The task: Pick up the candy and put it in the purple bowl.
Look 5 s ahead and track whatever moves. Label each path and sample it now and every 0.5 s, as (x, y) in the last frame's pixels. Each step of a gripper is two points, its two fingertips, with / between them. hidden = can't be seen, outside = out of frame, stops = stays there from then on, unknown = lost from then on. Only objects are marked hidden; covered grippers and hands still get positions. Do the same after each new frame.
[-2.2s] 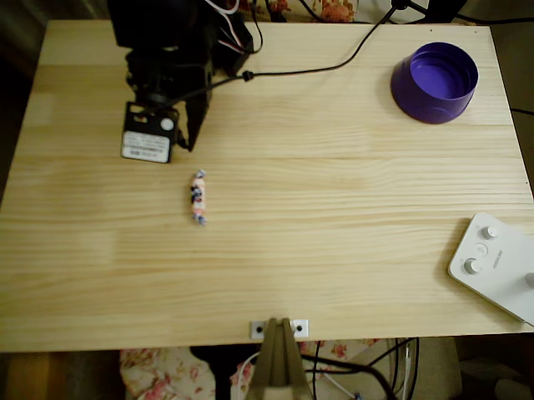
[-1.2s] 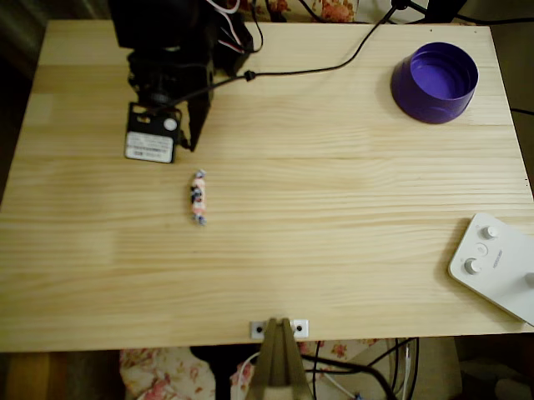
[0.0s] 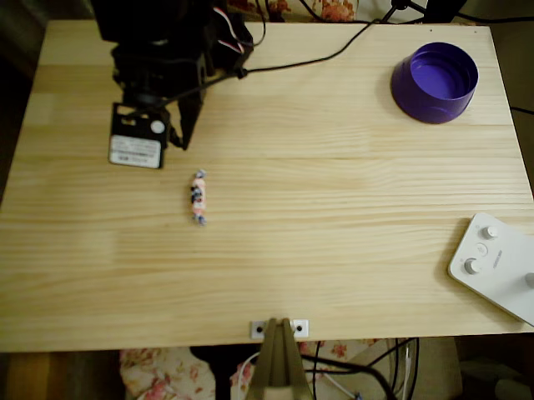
wrapped candy: (199, 198) (199, 198) (199, 198) (199, 198) (199, 198) (200, 198) (201, 198) (197, 196) (187, 191) (192, 169) (230, 118)
gripper: (184, 149)/(183, 149) (208, 174)/(205, 174) (205, 188)/(185, 186) (206, 189)/(174, 186) (210, 193)/(174, 190) (209, 198)/(174, 194) (209, 199)/(182, 196) (206, 197)/(198, 197) (194, 192)/(186, 190) (194, 179)/(185, 178) (244, 115)/(234, 116)

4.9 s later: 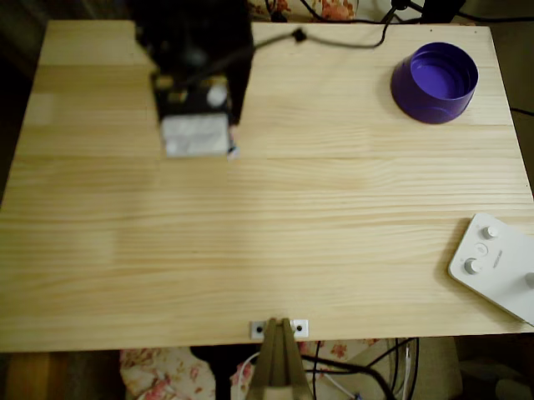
wrapped candy: (230, 118) hidden hidden hidden (465, 26) (461, 31) (434, 85) stops
gripper: (230, 132)/(220, 132) (316, 34)/(306, 41) outside outside (468, 27)/(464, 36) (464, 32)/(462, 40) (467, 31)/(461, 54) (460, 39)/(451, 68) (412, 79)/(411, 80) (268, 155)/(267, 155) (185, 151)/(184, 151)

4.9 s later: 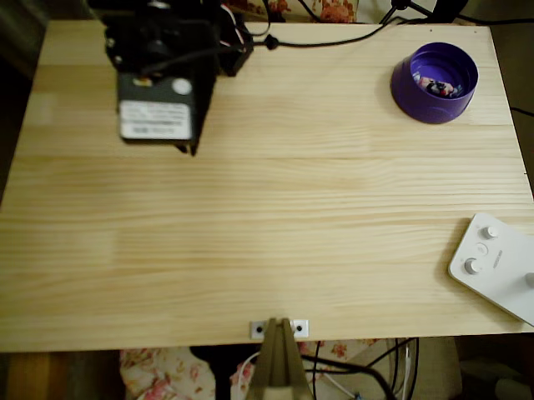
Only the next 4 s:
gripper: (192, 156)/(191, 156) (186, 140)/(185, 140) (194, 149)/(193, 149) (196, 151)/(195, 151) (185, 151)/(185, 151) stops

